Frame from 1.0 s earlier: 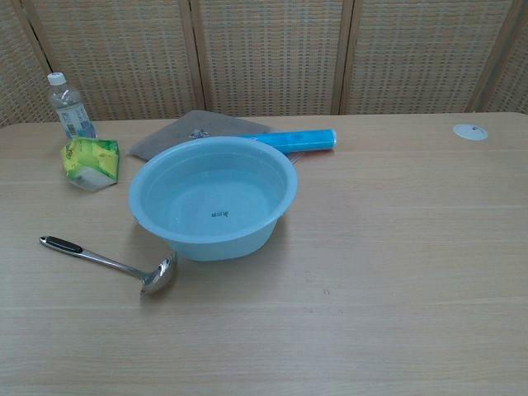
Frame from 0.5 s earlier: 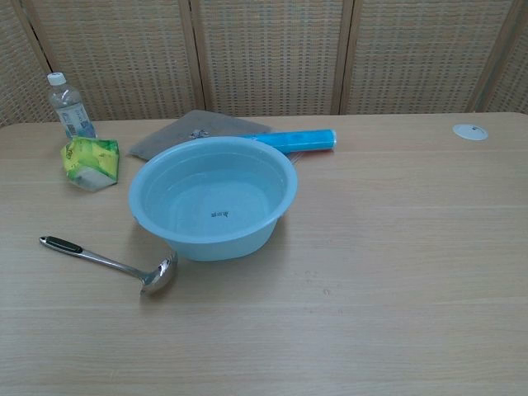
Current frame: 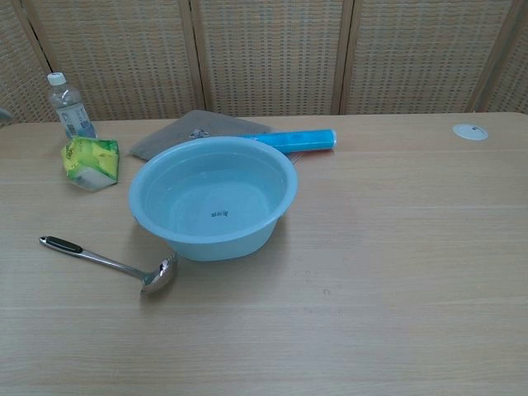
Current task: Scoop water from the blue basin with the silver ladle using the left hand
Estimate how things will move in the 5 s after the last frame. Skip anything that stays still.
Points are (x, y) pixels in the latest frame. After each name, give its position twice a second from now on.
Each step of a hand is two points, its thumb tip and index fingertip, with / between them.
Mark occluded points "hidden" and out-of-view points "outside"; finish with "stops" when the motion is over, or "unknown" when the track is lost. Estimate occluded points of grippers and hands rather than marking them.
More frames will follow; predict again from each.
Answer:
silver ladle with black grip: (116, 266) (116, 266) (116, 266) (116, 266) (116, 266) (116, 266) (116, 266) (115, 265) (109, 266) (101, 272) (123, 244)
left robot hand: (0, 153)/(12, 117) (12, 213)/(46, 188) (37, 238)/(66, 220) (53, 244)/(77, 231) (64, 251)/(86, 237) (71, 255)/(92, 241) (75, 258)/(92, 245) (75, 257)/(85, 247) (66, 249)/(73, 238) (56, 239)/(65, 228) (77, 206)/(86, 195)

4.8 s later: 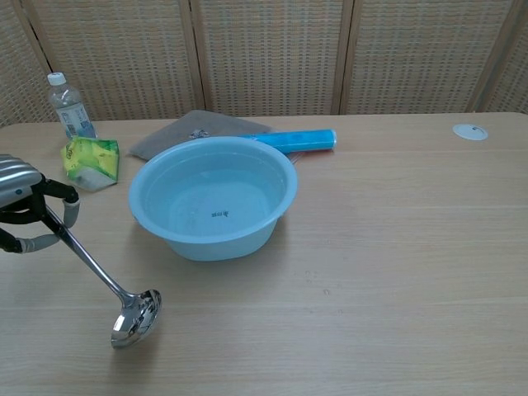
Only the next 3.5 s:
silver ladle with black grip: (102, 276) (154, 196) (200, 158) (212, 178) (204, 184) (203, 178) (192, 162) (176, 136)
left robot hand: (59, 238)/(68, 226) (104, 159)/(113, 148) (157, 127)/(165, 120) (176, 146)/(185, 139) (172, 155)/(182, 149) (166, 149)/(174, 143) (150, 135)/(159, 128) (136, 105)/(145, 98)

